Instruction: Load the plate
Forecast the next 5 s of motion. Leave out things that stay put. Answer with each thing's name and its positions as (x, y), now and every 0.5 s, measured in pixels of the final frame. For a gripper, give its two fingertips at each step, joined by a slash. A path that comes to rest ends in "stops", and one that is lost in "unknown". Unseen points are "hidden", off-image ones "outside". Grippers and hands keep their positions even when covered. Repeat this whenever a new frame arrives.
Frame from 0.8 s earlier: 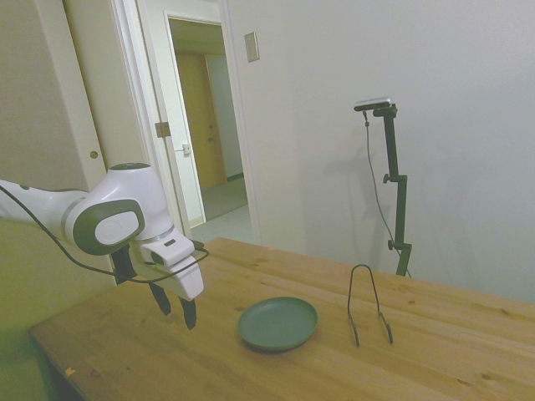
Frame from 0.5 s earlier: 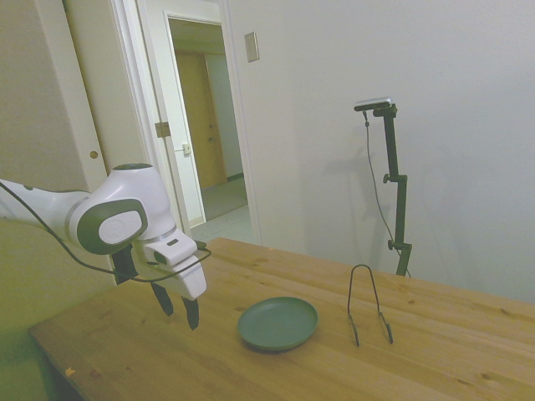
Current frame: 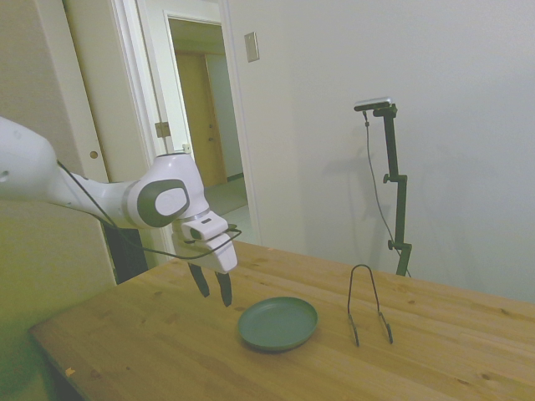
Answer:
green plate: (278, 324) (278, 324) (278, 324) (278, 324) (279, 325) (282, 326) (284, 327) (276, 329) (253, 306) (234, 283) (228, 272)
gripper: (227, 300)/(208, 292) (255, 298)/(236, 292) (251, 303)/(233, 298) (256, 312)/(238, 308) (261, 315)/(242, 312) (260, 316)/(248, 314) (257, 317)/(252, 316) (248, 306)/(248, 306) (225, 276)/(225, 276) (204, 243)/(204, 243) (202, 242)/(202, 242)

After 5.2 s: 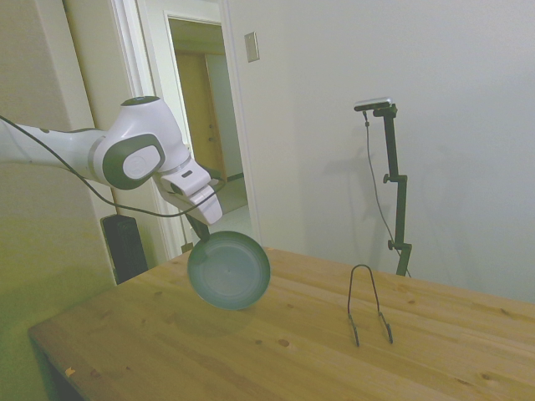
green plate: (229, 270) (251, 264) (286, 260) (321, 256) (354, 251) (359, 254) (362, 264) (367, 278) (365, 283) (369, 291) (369, 291)
gripper: (207, 236)/(207, 236) (232, 227)/(232, 227) (255, 222)/(255, 222) (299, 213)/(299, 213) (326, 214)/(326, 214) (331, 219)/(331, 219) (332, 230)/(332, 230) (339, 244)/(339, 244) (337, 249)/(337, 249) (339, 256)/(339, 256) (339, 253)/(339, 253)

